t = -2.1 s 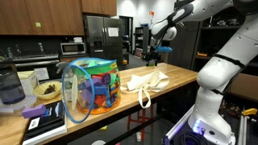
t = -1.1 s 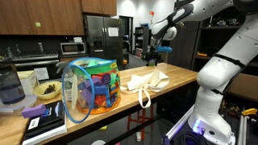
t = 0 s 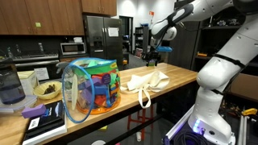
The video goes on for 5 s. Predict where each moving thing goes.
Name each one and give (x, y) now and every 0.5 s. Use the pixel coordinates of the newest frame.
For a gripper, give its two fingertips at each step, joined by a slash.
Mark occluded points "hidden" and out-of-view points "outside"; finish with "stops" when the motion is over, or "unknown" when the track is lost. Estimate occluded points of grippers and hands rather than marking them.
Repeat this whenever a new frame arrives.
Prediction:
gripper: (155, 66)/(147, 67) (155, 66)/(147, 67) (154, 66)/(147, 67) (153, 70)/(145, 71) (154, 79)/(146, 80) (154, 82)/(146, 83) (152, 84)/(147, 85) (149, 84)/(149, 84) (149, 81)/(149, 81) (151, 73)/(151, 73) (153, 69)/(151, 69)

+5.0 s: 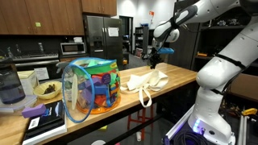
cream canvas tote bag: (147, 82) (147, 82) (147, 82) (147, 82) (147, 83) (147, 83) (148, 83) (152, 79) (153, 76) (152, 74) (144, 72)
gripper: (153, 69)/(151, 69) (154, 69)/(151, 70) (154, 74)/(146, 73) (151, 76)/(142, 74) (147, 79)/(141, 77) (144, 80)/(143, 80) (145, 79)/(145, 79) (149, 74)/(149, 74) (153, 70)/(152, 70) (151, 69)/(150, 69) (142, 67)/(142, 67)

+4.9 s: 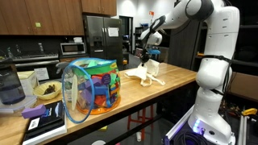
cream canvas tote bag: (144, 72) (142, 73) (141, 73) (139, 74) (136, 77) (133, 80) (135, 83) (147, 82) (153, 79) (149, 76) (140, 73)
gripper: (144, 66)/(143, 66) (141, 68)/(141, 68) (140, 66)/(140, 65) (135, 68)/(135, 68) (127, 70)/(127, 70) (125, 74)/(125, 74) (138, 80)/(137, 80) (152, 77)/(152, 77) (156, 74)/(155, 74) (149, 72)/(149, 72) (139, 69)/(138, 69)

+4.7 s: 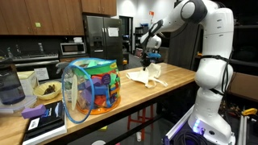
cream canvas tote bag: (146, 74) (135, 73) (131, 73) stops
gripper: (145, 71)/(144, 71) (133, 68)/(133, 68) (127, 68)/(126, 68) stops

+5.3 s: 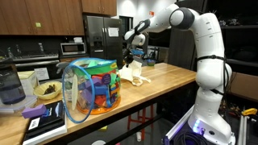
cream canvas tote bag: (130, 72) (139, 69) (149, 65) (159, 64) (161, 66) (155, 69) (148, 72) (141, 71) (135, 63) (140, 57) (145, 51)
gripper: (128, 67)/(127, 67) (135, 63)/(134, 63) (147, 59)/(146, 59) (157, 59)/(156, 59) (158, 61)/(158, 61) (163, 65)/(163, 66) (154, 72)/(154, 72) (136, 64)/(136, 64) (132, 56)/(132, 56) (140, 49)/(140, 49) (145, 42)/(145, 42)

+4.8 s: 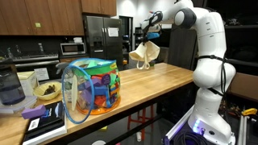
cream canvas tote bag: (145, 52) (146, 48) (141, 49) (130, 47) (116, 45) (103, 43) (99, 40) (106, 41) (119, 43) (134, 48) (147, 57)
gripper: (144, 45)/(144, 45) (146, 39)/(146, 39) (141, 40)/(140, 40) (130, 38)/(130, 38) (115, 35)/(115, 35) (103, 30)/(103, 30) (97, 25)/(97, 25) (102, 26)/(101, 26) (120, 31)/(120, 31) (134, 38)/(134, 38) (145, 49)/(145, 49)

